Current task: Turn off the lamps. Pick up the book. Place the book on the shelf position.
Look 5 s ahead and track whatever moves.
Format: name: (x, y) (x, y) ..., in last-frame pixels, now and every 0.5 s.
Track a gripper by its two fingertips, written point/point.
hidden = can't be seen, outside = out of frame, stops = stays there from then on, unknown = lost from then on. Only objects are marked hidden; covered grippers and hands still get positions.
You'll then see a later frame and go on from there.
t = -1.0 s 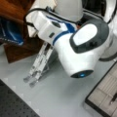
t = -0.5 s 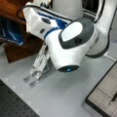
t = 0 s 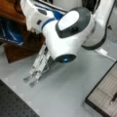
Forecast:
cream-colored book: (36, 12) (37, 11) (36, 11) (35, 10) stops
gripper: outside outside outside outside outside outside outside outside/(54, 2) outside/(65, 11) (48, 16)/(66, 28) (49, 30)/(67, 41)

